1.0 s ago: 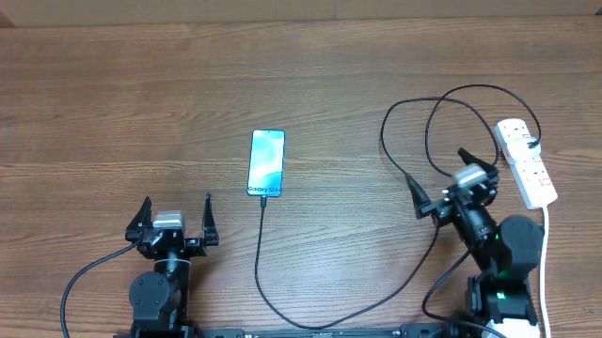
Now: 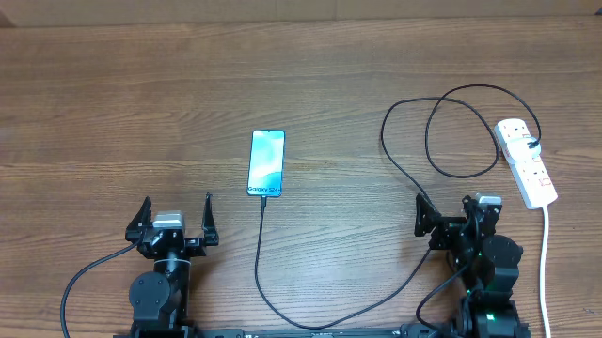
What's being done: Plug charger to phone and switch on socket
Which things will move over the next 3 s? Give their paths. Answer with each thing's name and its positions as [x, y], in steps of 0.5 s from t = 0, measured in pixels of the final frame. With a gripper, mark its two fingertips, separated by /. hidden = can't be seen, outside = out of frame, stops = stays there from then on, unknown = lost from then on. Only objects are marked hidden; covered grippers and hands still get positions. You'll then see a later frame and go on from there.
robot's right gripper: [421, 197]/[464, 198] [424, 194]/[473, 185] stops

